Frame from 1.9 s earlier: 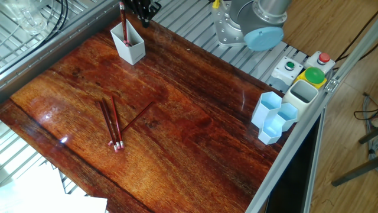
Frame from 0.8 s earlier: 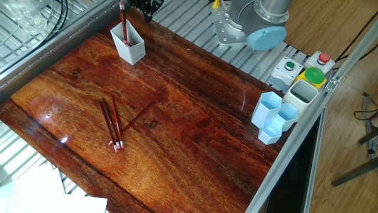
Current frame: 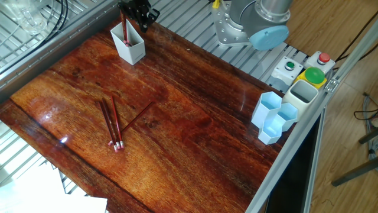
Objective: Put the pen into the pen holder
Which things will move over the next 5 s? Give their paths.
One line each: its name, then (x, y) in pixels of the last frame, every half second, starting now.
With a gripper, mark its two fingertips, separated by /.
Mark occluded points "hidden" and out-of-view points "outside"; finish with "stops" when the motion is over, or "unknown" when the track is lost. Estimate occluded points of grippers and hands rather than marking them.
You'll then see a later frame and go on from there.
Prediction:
gripper: (145, 31)/(145, 31) (143, 33)/(143, 33) (146, 30)/(146, 30) (145, 34)/(144, 34) (149, 38)/(148, 38) (142, 53)/(142, 53) (137, 63)/(136, 63) (133, 66)/(133, 66) (124, 90)/(124, 90) (128, 90)/(114, 90) (125, 84)/(110, 85)

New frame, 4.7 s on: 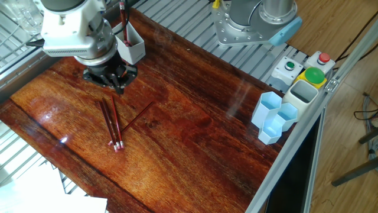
gripper: (128, 89)/(114, 90) (124, 79)/(107, 80) (120, 68)/(104, 70) (120, 69)/(105, 71) (124, 68)/(107, 71) (127, 67)/(109, 70) (129, 95)/(112, 96) (127, 109)/(114, 110) (125, 114)/(113, 115) (123, 119)/(111, 119) (124, 122)/(112, 122)

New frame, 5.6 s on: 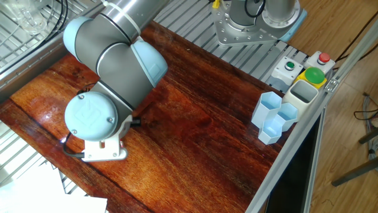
red pencil with pink eraser: (118, 122) (118, 122) hidden hidden hidden hidden hidden hidden (136, 79) (135, 73) (134, 62)
gripper: (125, 124)/(114, 124) (125, 125)/(116, 125) (126, 126)/(117, 126) (125, 127)/(116, 127) (125, 128)/(115, 129) (123, 130)/(122, 130) (117, 123)/(117, 123) (116, 99)/(116, 99) (132, 80)/(132, 80) (131, 88)/(131, 88) (134, 83)/(133, 83)

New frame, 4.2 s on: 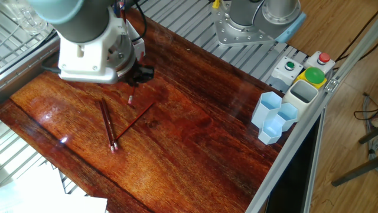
red pencil with pink eraser: (136, 79) (134, 68) (133, 58) (130, 50) (123, 44) (119, 39) (115, 31) (112, 24) (111, 22) (117, 20) (112, 22)
gripper: (135, 81)/(135, 81) (129, 93)/(129, 93) (135, 66)/(134, 66) (129, 48)/(129, 48) (123, 44)/(122, 44) (121, 27)/(121, 27) (115, 27)/(114, 27) (108, 25)/(108, 25) (108, 24)/(107, 24) (114, 20)/(113, 20) (111, 22)/(111, 22)

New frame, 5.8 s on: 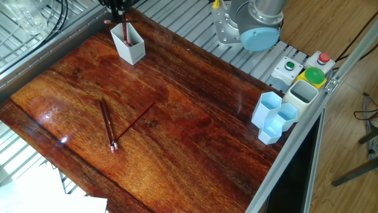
red pencil with pink eraser: (122, 22) (124, 24) (123, 23) (122, 22) (122, 21) (122, 16) (124, 10) (119, 13) (117, 20) (117, 26) (118, 29)
gripper: (119, 22)/(119, 22) (122, 23)/(121, 23) (120, 23)/(119, 23) (120, 23)/(120, 23) (120, 22)/(119, 22) (121, 15)/(120, 15) (123, 7)/(123, 7) (118, 11)/(117, 11) (115, 20)/(115, 20) (115, 25)/(115, 25) (116, 27)/(116, 27)

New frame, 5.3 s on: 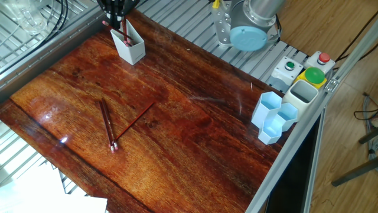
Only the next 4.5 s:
red pencil with pink eraser: (118, 31) (119, 34) (121, 36) (121, 38) (123, 40) (128, 42) stops
gripper: (116, 28)/(116, 28) (117, 31)/(117, 31) (119, 33)/(119, 33) (120, 35)/(119, 35) (123, 37)/(122, 37) (132, 37)/(125, 34) (135, 29)/(131, 27) (138, 7)/(138, 7) outside outside

